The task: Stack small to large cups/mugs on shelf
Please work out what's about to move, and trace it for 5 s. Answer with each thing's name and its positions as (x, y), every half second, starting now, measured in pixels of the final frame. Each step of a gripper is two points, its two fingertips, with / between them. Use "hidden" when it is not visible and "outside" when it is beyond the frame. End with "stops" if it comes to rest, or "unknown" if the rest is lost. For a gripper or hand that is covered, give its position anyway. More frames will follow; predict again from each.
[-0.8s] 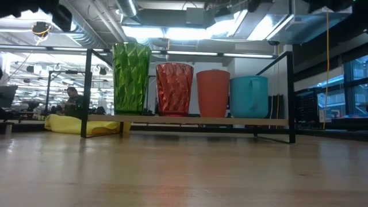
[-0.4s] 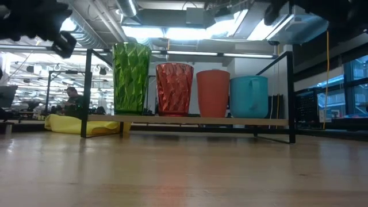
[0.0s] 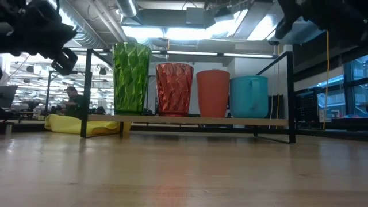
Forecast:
robot's right gripper: outside (274, 10)/(268, 20) outside/(285, 4) (291, 10)/(285, 19) (287, 27)/(280, 34) (284, 44)/(278, 49) (283, 50)/(277, 55) stops

